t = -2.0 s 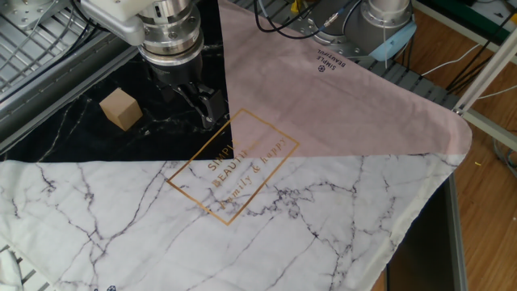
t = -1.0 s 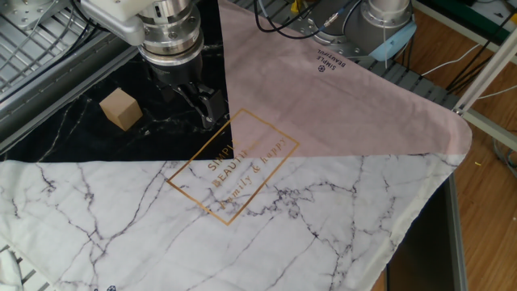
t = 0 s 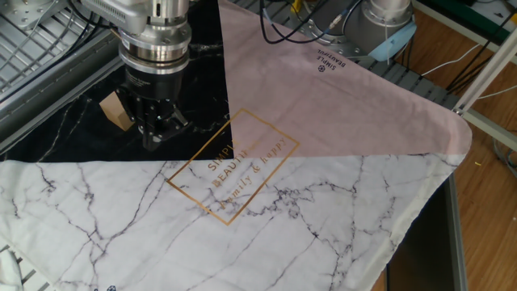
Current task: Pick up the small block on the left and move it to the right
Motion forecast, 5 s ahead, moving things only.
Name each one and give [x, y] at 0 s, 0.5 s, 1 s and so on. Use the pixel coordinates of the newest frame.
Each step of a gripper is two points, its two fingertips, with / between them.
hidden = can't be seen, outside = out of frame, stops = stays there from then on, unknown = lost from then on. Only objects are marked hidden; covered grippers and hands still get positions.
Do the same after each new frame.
gripper: [151, 142]/[151, 142] [146, 146]/[145, 145] [145, 146]/[145, 146] [146, 146]/[145, 146] [157, 142]/[156, 142] [178, 128]/[178, 127] [178, 130]/[177, 129] [184, 122]/[183, 122] [190, 122]/[190, 122] [143, 125]/[143, 125] [122, 126]/[121, 125]

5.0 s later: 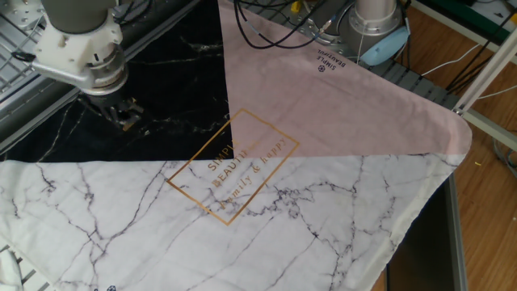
small wooden block: [121, 109] [121, 109] [121, 109] [121, 109] [121, 109] [121, 109] [122, 105] [123, 99] [125, 93] [129, 105] [158, 145]
gripper: [122, 126]/[121, 125] [125, 131]/[119, 128] [131, 136]/[100, 119] [122, 133]/[86, 117] [120, 120]/[87, 104] [122, 124]/[97, 106] [118, 116]/[111, 111] [123, 110]/[123, 110] [118, 98]/[117, 98] [124, 116]/[123, 116] [148, 148]/[148, 147]

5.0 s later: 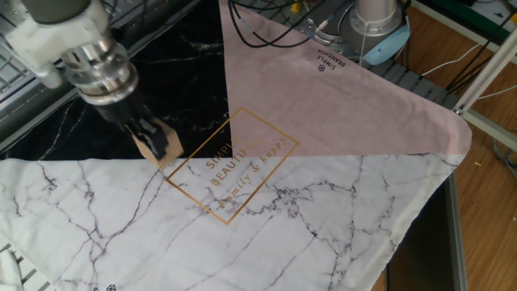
small wooden block: [158, 145] [152, 145] [144, 142] [135, 141] [175, 164] [219, 188] [251, 215] [257, 226] stops
gripper: [147, 146]/[146, 146] [144, 149]/[143, 148] [141, 149]/[140, 149] [133, 146]/[132, 146] [171, 166]/[170, 166] [221, 195]/[221, 195] [248, 220]/[248, 219] [251, 228]/[250, 228] [259, 237]/[240, 216] [268, 240]/[236, 211] [270, 241]/[238, 212]

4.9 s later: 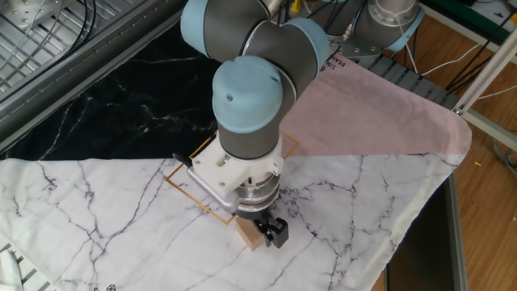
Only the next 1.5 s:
gripper: [270, 241]/[238, 212] [268, 241]/[236, 212] [247, 232]/[247, 232] [233, 220]/[233, 220]

